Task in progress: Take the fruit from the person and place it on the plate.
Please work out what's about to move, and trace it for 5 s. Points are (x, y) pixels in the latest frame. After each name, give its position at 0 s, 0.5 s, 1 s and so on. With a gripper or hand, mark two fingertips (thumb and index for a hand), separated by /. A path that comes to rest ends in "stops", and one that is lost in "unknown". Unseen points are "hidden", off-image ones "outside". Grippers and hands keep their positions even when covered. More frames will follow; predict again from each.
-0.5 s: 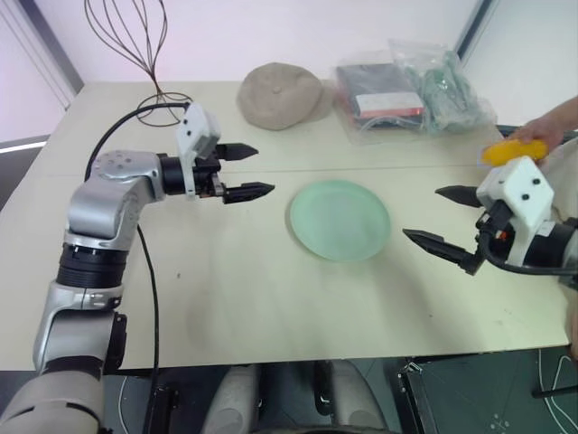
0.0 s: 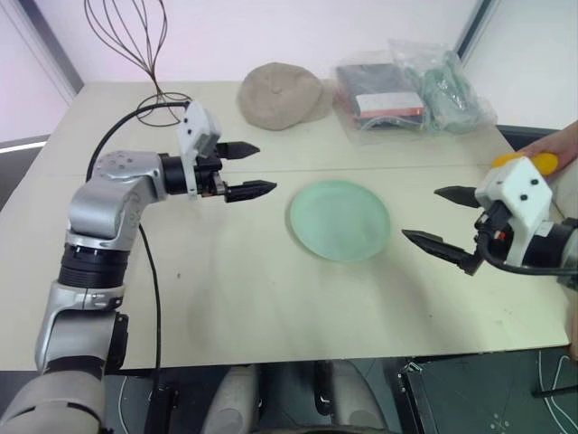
yellow mango: (525, 164) (482, 119) (439, 74) (391, 63) (380, 81) (373, 82) (369, 89) (340, 164) (344, 216) (343, 213) (340, 216)
left gripper: (260, 149)/(277, 184) (260, 148)/(278, 184) (261, 148)/(278, 183) (262, 145)/(280, 180) (264, 141)/(282, 176) (263, 139)/(281, 175) (260, 140)/(280, 175) stops
right gripper: (433, 192)/(401, 231) (434, 191)/(402, 230) (435, 190)/(403, 229) (432, 151)/(396, 182) (416, 95)/(373, 110) (393, 94)/(352, 104) (383, 89)/(345, 99) (350, 160)/(321, 172) (355, 209)/(329, 221) (375, 189)/(342, 213) (400, 171)/(366, 197)
person's hand: (527, 155)/(513, 155) (485, 104)/(465, 108) (442, 53)/(417, 62) (388, 34)/(365, 47) (369, 58)/(352, 68) (363, 63)/(346, 68) (359, 72)/(342, 75) (424, 105)/(415, 105) (512, 190)/(474, 162) (517, 193)/(482, 166) (522, 195)/(492, 172)

